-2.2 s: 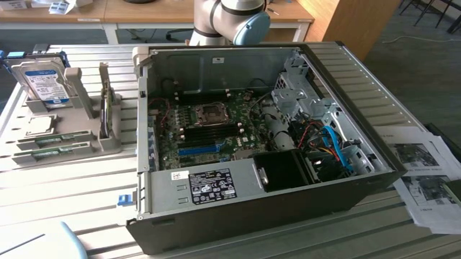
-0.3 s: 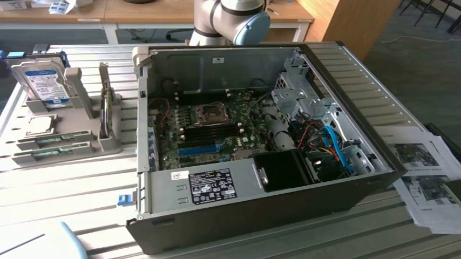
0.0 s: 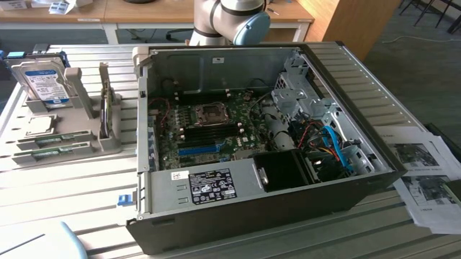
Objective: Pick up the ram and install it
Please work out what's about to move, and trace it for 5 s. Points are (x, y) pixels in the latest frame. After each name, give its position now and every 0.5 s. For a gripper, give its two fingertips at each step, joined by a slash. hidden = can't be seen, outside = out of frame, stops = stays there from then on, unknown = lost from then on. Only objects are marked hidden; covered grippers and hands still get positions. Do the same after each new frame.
black two-finger gripper: (2, 78)/(9, 69) (4, 82)/(10, 73) (8, 87)/(14, 78) (13, 91)/(19, 82) (16, 95)/(21, 86) (18, 99)/(24, 89) (21, 102)/(26, 93) (23, 106)/(28, 96) (25, 108)/(30, 99) stops

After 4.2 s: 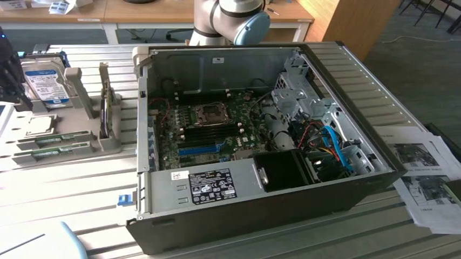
black two-finger gripper: (25, 109)/(31, 100) (25, 110)/(31, 100) (26, 110)/(31, 101) (26, 111)/(32, 101) (27, 111)/(33, 102) (28, 111)/(34, 102) (30, 111)/(35, 102) (31, 111)/(37, 102) stops

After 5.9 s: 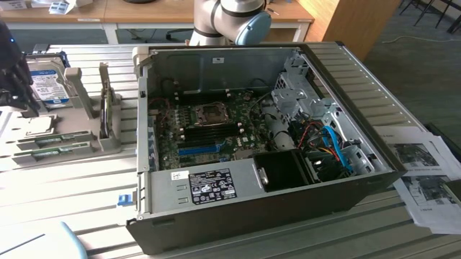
black two-finger gripper: (32, 117)/(38, 107) (33, 117)/(38, 108) (33, 118)/(39, 108) (33, 119)/(40, 109) (35, 121)/(41, 112) (36, 123)/(42, 113) (38, 125)/(44, 115) (38, 125)/(44, 115) stops

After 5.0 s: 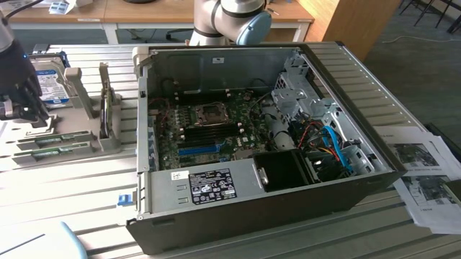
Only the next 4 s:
black two-finger gripper: (40, 127)/(47, 117) (41, 128)/(47, 117) (41, 128)/(47, 118) (41, 129)/(47, 119) (41, 130)/(47, 120) (43, 132)/(48, 122) (44, 134)/(50, 125) (45, 136)/(51, 127) (47, 138)/(52, 129)

